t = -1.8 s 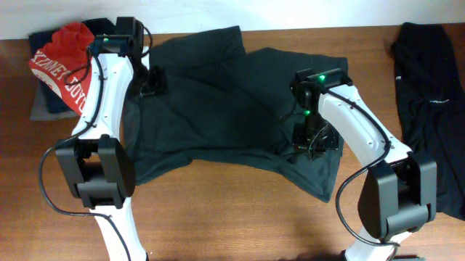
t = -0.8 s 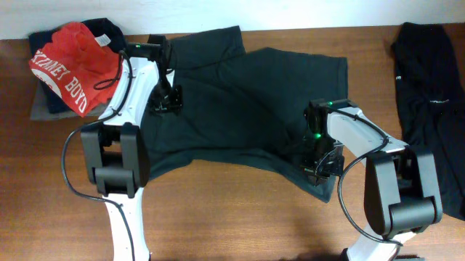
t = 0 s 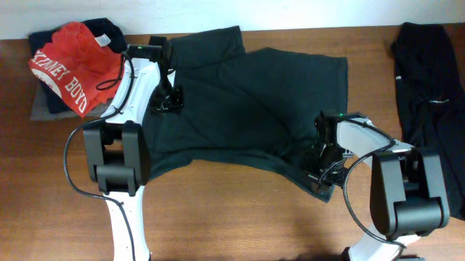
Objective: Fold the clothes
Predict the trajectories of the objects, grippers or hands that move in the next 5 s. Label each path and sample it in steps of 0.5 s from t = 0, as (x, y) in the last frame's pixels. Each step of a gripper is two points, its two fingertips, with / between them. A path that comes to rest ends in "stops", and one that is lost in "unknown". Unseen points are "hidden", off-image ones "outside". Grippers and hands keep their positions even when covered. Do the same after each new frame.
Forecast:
dark green T-shirt: (231, 111) (235, 113) (235, 113) (236, 114) (237, 114) (237, 114) (237, 114) (237, 114) (243, 119) stops
robot's left gripper: (166, 113)/(178, 112) (166, 112)/(178, 111) (166, 111)/(178, 110) (166, 110)/(178, 109) (166, 108)/(178, 107) (166, 108)/(178, 107) (166, 108)/(178, 107) (166, 108)/(178, 107) (166, 108)/(178, 107) (166, 108)/(178, 106) (172, 99)/(193, 98)
robot's right gripper: (316, 192)/(316, 192) (336, 202)/(336, 202) (355, 193)/(355, 193) (342, 152)/(354, 160) (338, 138)/(355, 149) (342, 152)/(343, 152) (334, 147)/(361, 157) (328, 152)/(344, 158) (351, 165)/(351, 165) (354, 172)/(372, 179) (342, 140)/(366, 152)

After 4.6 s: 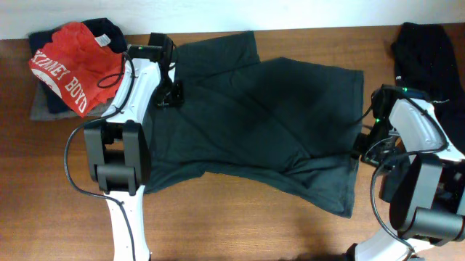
stack of folded clothes topped by a red shirt: (76, 69) (76, 69) (76, 69) (76, 69) (76, 69) (76, 69) (73, 69) (66, 68) (60, 68) (56, 69) (53, 70)
robot's left gripper: (167, 105)/(178, 104) (166, 104)/(198, 104) (145, 115)/(181, 113) (144, 60)/(150, 60) (156, 51)/(156, 51) (143, 61)/(143, 61) (136, 69)/(136, 69) (126, 71)/(126, 71) (110, 73)/(111, 73) (98, 59)/(130, 55) (115, 79)/(153, 75)
robot's right gripper: (355, 166)/(373, 174) (337, 138)/(367, 152) (336, 131)/(366, 146) (321, 128)/(352, 140) (316, 135)/(347, 146) stops

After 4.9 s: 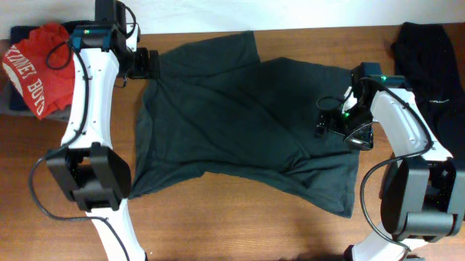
dark green T-shirt: (245, 120) (245, 120) (245, 120) (245, 120) (245, 120) (230, 127) (225, 130) (217, 136) stops
robot's left gripper: (120, 74)/(155, 72) (116, 128)/(155, 120) (140, 156)/(168, 151) (130, 162)/(149, 156) (141, 156)/(141, 156) (107, 174)/(107, 174) (98, 179)/(98, 179) (72, 189)/(95, 162) (87, 168)/(112, 144) (97, 164)/(125, 141) (96, 163)/(125, 139)
robot's right gripper: (316, 135)/(347, 146) (315, 132)/(346, 143) (314, 132)/(345, 143) (313, 134)/(344, 145) (313, 134)/(344, 145) (313, 133)/(344, 144) (313, 131)/(343, 143) (311, 127)/(341, 138) (331, 94)/(331, 94) (329, 87)/(329, 87) (327, 95)/(327, 95)

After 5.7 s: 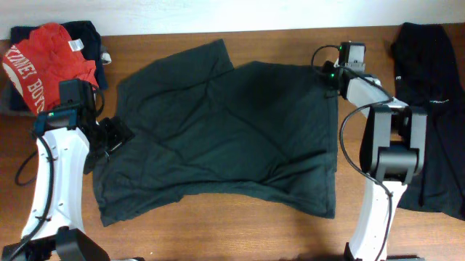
dark green T-shirt: (219, 133) (219, 132) (219, 131) (219, 131) (219, 131) (219, 131) (219, 131) (219, 131) (219, 131) (221, 133) (227, 138)
robot's left gripper: (96, 163)/(125, 139) (99, 164)/(127, 140) (111, 140)/(138, 118) (151, 95)/(183, 88) (153, 98)/(185, 91) (151, 88)/(183, 81) stops
robot's right gripper: (325, 76)/(326, 76) (321, 63)/(321, 63) (317, 69)/(325, 73) (336, 44)/(367, 58) (332, 50)/(372, 59) (326, 149)/(363, 166) (312, 194)/(345, 214) (314, 200)/(341, 220) (320, 205)/(342, 221) (327, 210)/(330, 212) (342, 213)/(343, 214)

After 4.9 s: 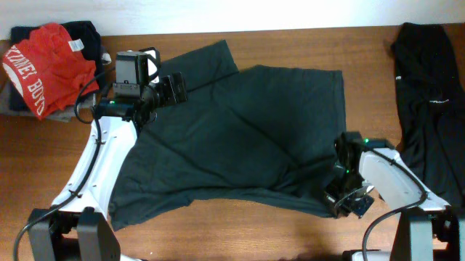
robot's left gripper: (151, 88)/(183, 82) (150, 85)/(183, 79) (161, 90)/(192, 84) stops
robot's right gripper: (338, 217)/(339, 217) (344, 207)/(360, 217) (326, 162)/(350, 178) (333, 149)/(364, 163) (321, 153)/(349, 163) (318, 154)/(345, 161) (318, 156)/(346, 163) (326, 170)/(332, 172) (349, 180)/(349, 180) (368, 195)/(368, 195) (357, 203)/(374, 214)

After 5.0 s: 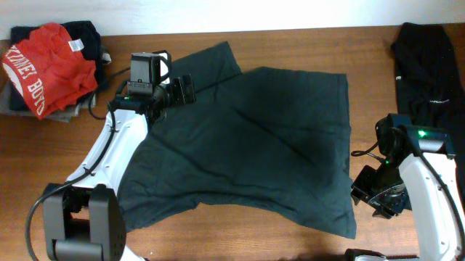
robot's left gripper: (161, 89)/(192, 84) (163, 89)/(190, 85) (181, 128)/(181, 128) (169, 144)/(203, 140) (188, 104)/(197, 104) (182, 82)/(187, 82) (167, 89)/(168, 89) (161, 87)/(161, 87) (136, 90)/(136, 90) (117, 82)/(117, 82) (134, 30)/(153, 27)
robot's right gripper: (357, 203)/(374, 214) (325, 180)/(332, 183) (311, 149)/(311, 149) (303, 148)/(324, 157) (313, 128)/(318, 130) (313, 134)/(318, 136) (309, 135)/(315, 138) (309, 138)/(315, 141) (309, 139)/(315, 142) (310, 129)/(319, 133) (331, 106)/(351, 118)

